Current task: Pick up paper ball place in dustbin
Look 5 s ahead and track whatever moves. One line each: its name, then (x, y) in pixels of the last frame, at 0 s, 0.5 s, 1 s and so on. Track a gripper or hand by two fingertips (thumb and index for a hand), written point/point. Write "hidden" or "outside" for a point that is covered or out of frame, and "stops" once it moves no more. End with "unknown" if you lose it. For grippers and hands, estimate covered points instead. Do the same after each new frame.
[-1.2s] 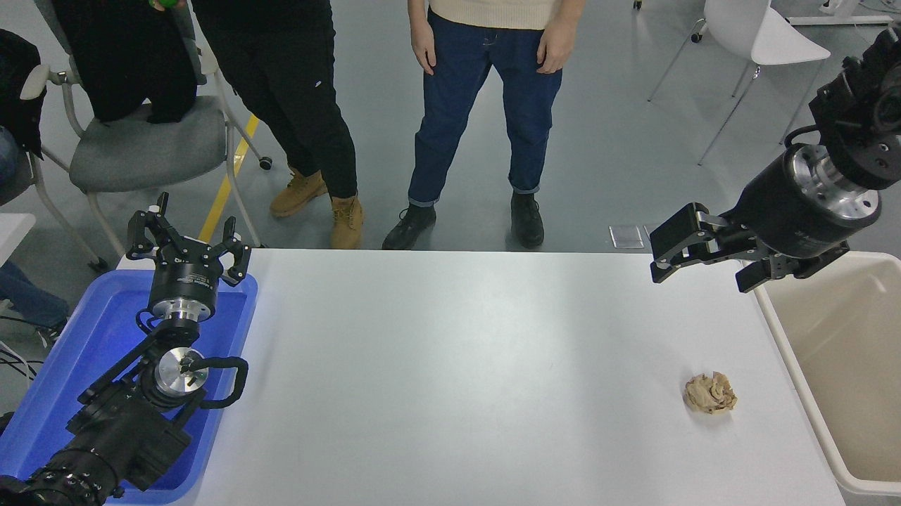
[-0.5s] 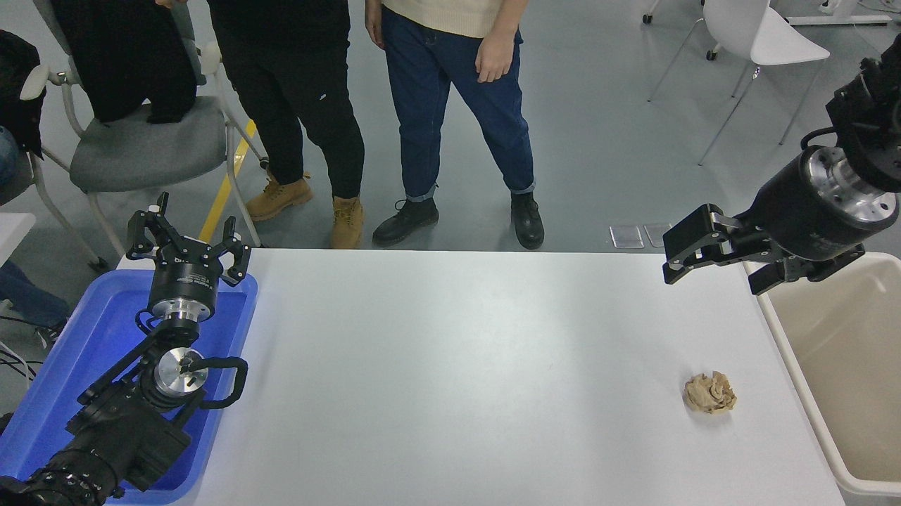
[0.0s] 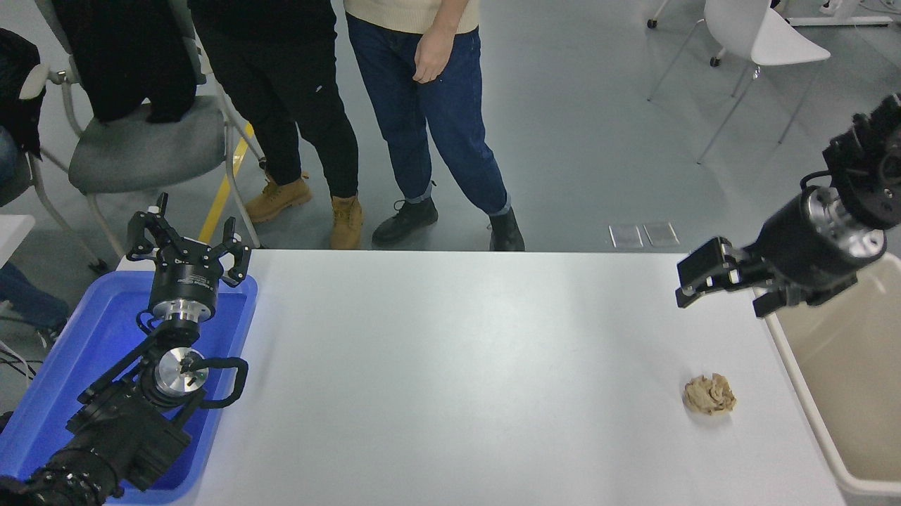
crumpled brown paper ball: (710, 394) (710, 394) (710, 394) (710, 394) (710, 394) (710, 395) (719, 389) (757, 334) (833, 269) (876, 263) hidden
human hand on the right: (417, 65)/(417, 79) (498, 76)/(504, 88) (514, 17)/(520, 22) outside outside outside outside outside outside outside outside
robot's right gripper: (685, 300)/(757, 309) (683, 330)/(743, 336) (719, 355)/(776, 357) (692, 376)/(746, 380) (686, 372)/(739, 378) (695, 385)/(728, 390) (709, 391)/(709, 391) (749, 316)/(749, 316) (825, 246)/(825, 246) (894, 250)/(894, 250) outside

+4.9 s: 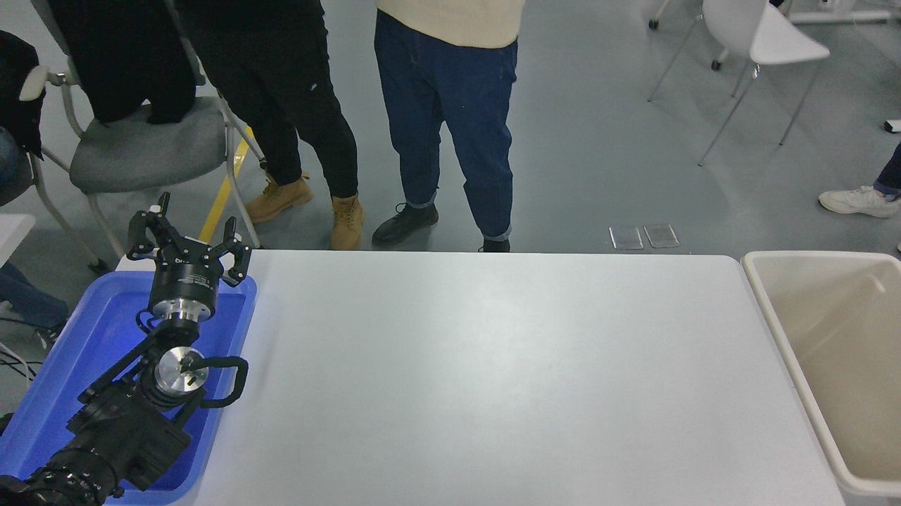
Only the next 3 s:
human hand on the right: outside outside outside outside (408, 17)/(412, 37) (416, 21)/(427, 42) (471, 53)/(484, 58)
robot's right gripper: outside (894, 337)/(895, 338) (821, 342)/(879, 372) (784, 301)/(826, 340) (729, 171)/(712, 225) (673, 173)/(626, 212) (663, 207)/(613, 238)

